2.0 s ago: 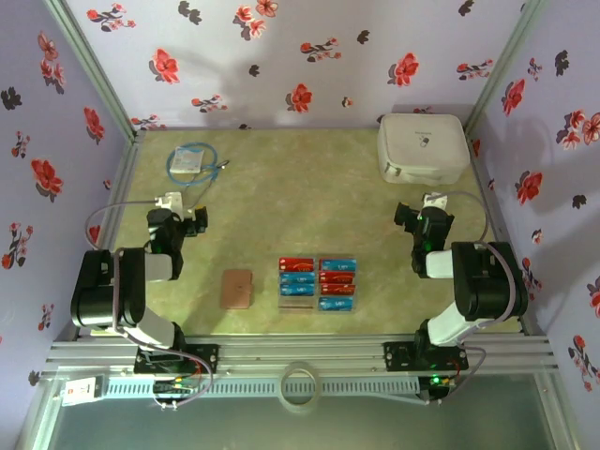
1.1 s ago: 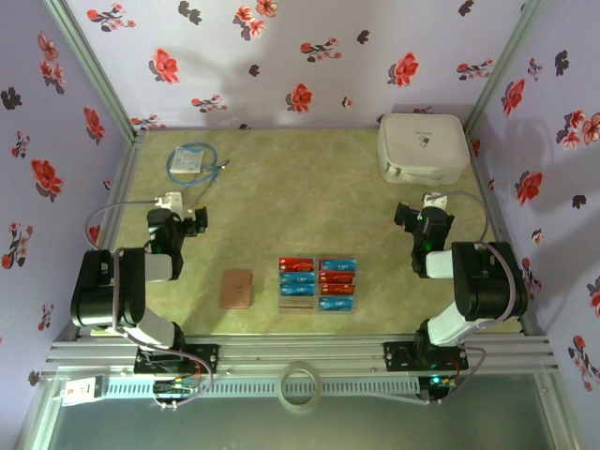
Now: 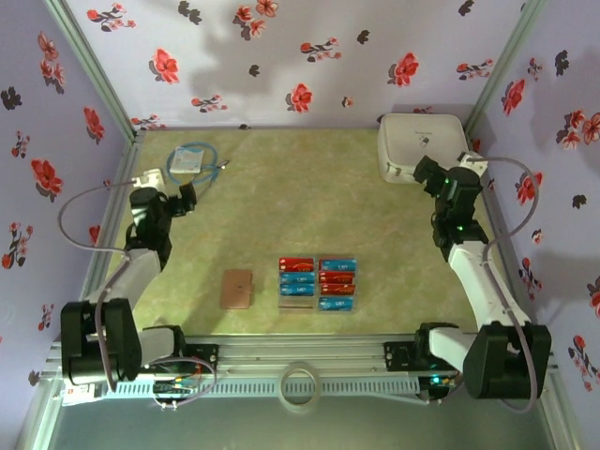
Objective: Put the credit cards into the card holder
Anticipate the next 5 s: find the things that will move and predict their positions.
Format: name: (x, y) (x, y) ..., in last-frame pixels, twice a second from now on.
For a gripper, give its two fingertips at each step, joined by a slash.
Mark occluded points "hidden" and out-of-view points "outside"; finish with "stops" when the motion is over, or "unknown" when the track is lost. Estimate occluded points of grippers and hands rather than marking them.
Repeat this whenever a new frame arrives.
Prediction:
clear tray of red and blue cards: (317, 284) (317, 284) (317, 284) (317, 284) (317, 284) (315, 268) (310, 259) (311, 255) (314, 251) (316, 247) (346, 221)
robot's left gripper: (150, 191)/(184, 184) (179, 204)/(213, 196) (193, 213)/(225, 206) (195, 213)/(227, 206) (197, 210)/(229, 204) stops
robot's right gripper: (430, 161)/(462, 178) (347, 237)/(372, 237) (323, 296)/(345, 289) (305, 325)/(325, 315) (298, 325)/(319, 315) (296, 300)/(318, 294) (284, 287)/(305, 281) (282, 294)/(303, 286) (265, 302)/(284, 290) (273, 277)/(293, 268) (303, 234)/(323, 230)

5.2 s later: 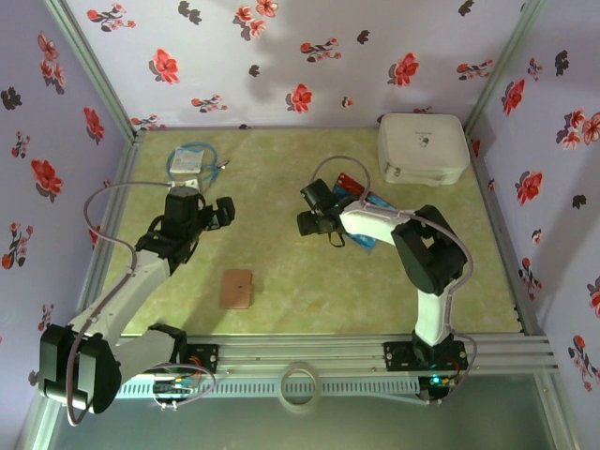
brown leather card holder: (236, 289) (236, 289) (236, 289) (236, 289) (233, 288) (237, 281) (250, 272) stops
robot's left gripper: (193, 209)/(226, 202) (189, 217)/(222, 209) (190, 228)/(223, 220) (190, 229)/(223, 222) (190, 229)/(223, 222) (190, 229)/(223, 222) (205, 232)/(235, 223) (217, 261)/(244, 248) (228, 265)/(254, 253) (233, 266)/(260, 255) (240, 210)/(271, 203)
robot's right gripper: (306, 225)/(326, 221) (270, 243)/(289, 240) (252, 286)/(267, 287) (246, 297)/(258, 298) (241, 297)/(248, 298) (249, 285)/(249, 285) (275, 258)/(275, 258) (273, 273)/(281, 274) (266, 272)/(275, 274) (264, 272)/(264, 272) (268, 273)/(268, 273)

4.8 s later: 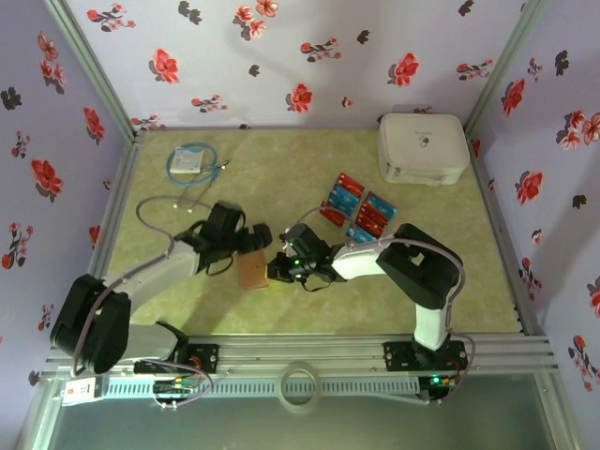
brown leather card holder: (251, 268) (252, 272) (267, 258) (284, 235) (285, 212) (279, 201) (278, 201) (276, 216) (275, 219) stops
robot's left gripper: (237, 245)/(266, 236) (243, 189)/(274, 184) (239, 223)/(267, 214) (244, 225)/(266, 209) (261, 204)/(273, 183) (276, 185)/(278, 174) (277, 181)/(278, 179) (276, 195)/(277, 193) (274, 199)/(276, 197) stops
robot's right gripper: (268, 275)/(268, 275) (269, 274)/(269, 274) (278, 259)/(278, 259) (296, 235)/(296, 235) (294, 212)/(294, 212) (292, 205)/(292, 205) (293, 207)/(297, 210) (296, 209)/(314, 213) (274, 217)/(294, 219) (300, 230)/(315, 232) (308, 226)/(325, 231)

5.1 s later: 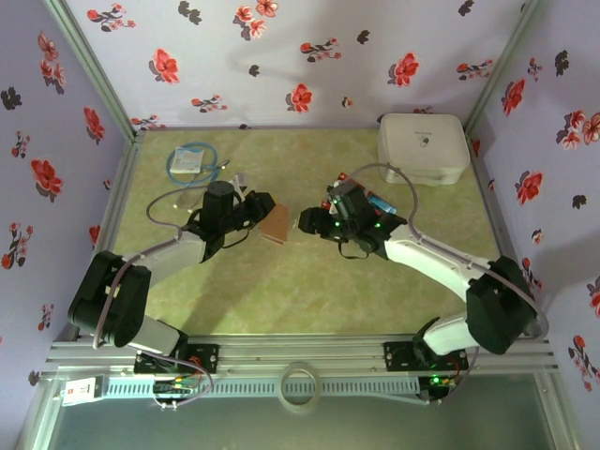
brown leather card holder: (275, 223) (276, 223) (276, 230) (287, 239) (280, 253) (276, 253) (279, 257) (279, 256) (279, 256) (280, 256) (285, 258)
robot's left gripper: (274, 201)/(276, 200) (274, 201)/(276, 200) (270, 217)/(278, 209) (264, 227)/(275, 217) (251, 236)/(262, 226) (247, 245)/(263, 236) (249, 248)/(267, 243) (250, 248)/(267, 244) (260, 248)/(267, 246) (261, 248)/(267, 246) (255, 247)/(270, 244)
robot's right gripper: (303, 222)/(319, 226) (297, 221)/(302, 223) (293, 215)/(293, 215) (278, 222)/(278, 222) (283, 231)/(283, 231) (290, 229)/(290, 229) (310, 243)/(310, 243) (318, 251)/(318, 251) (317, 242)/(325, 244) (290, 253)/(294, 253) (301, 263)/(303, 263)

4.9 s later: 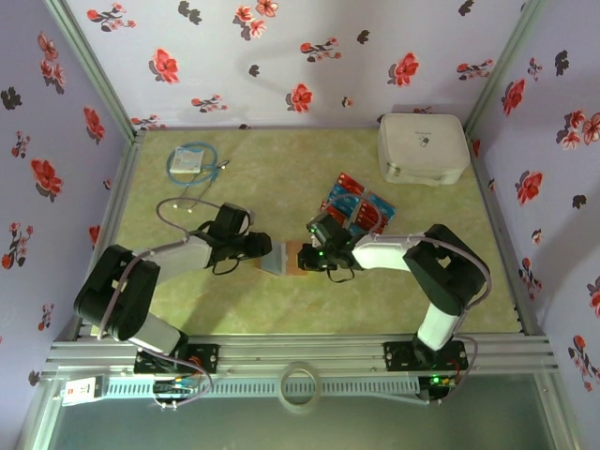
robot's left gripper: (256, 248)/(269, 246) (252, 246)/(262, 241) (253, 240)/(260, 236) (257, 237)/(257, 237) (277, 232)/(277, 232) (268, 233)/(268, 233) (262, 241)/(268, 238) (246, 245)/(263, 243) (241, 254)/(260, 255) (241, 245)/(264, 246) (243, 227)/(272, 227)
robot's right gripper: (301, 263)/(302, 263) (301, 263)/(303, 263) (301, 263)/(302, 263) (300, 263)/(301, 263) (298, 262)/(299, 262) (307, 258)/(309, 258) (300, 249)/(301, 249) (307, 260)/(308, 260) (306, 259)/(307, 259) (301, 252)/(308, 253) (299, 245)/(310, 244)

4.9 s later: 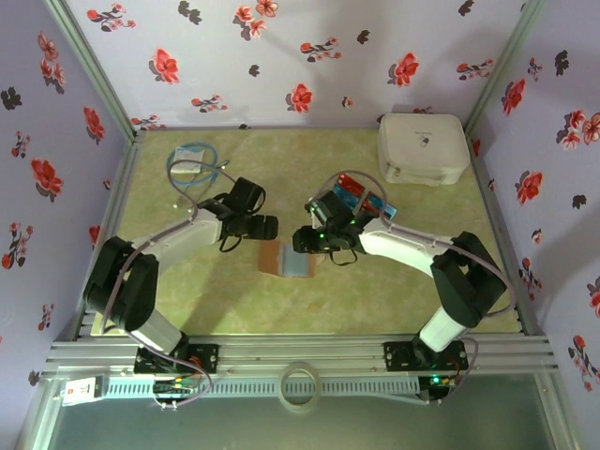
robot's left gripper: (243, 227)/(271, 229) (252, 242)/(279, 237) (265, 244)/(289, 238) (264, 235)/(283, 234) (269, 243)/(281, 244) (265, 254)/(277, 255) (265, 254)/(279, 256) (264, 254)/(280, 255) (263, 250)/(280, 252) (264, 257)/(281, 259) (265, 257)/(282, 259)
robot's right gripper: (297, 245)/(309, 244) (308, 251)/(319, 251) (312, 248)/(323, 248) (310, 244)/(319, 244) (304, 243)/(311, 243) (302, 244)/(308, 244) (298, 241)/(303, 242) (297, 243)/(302, 243) (298, 250)/(302, 251) (297, 250)/(301, 251) (291, 250)/(295, 251)

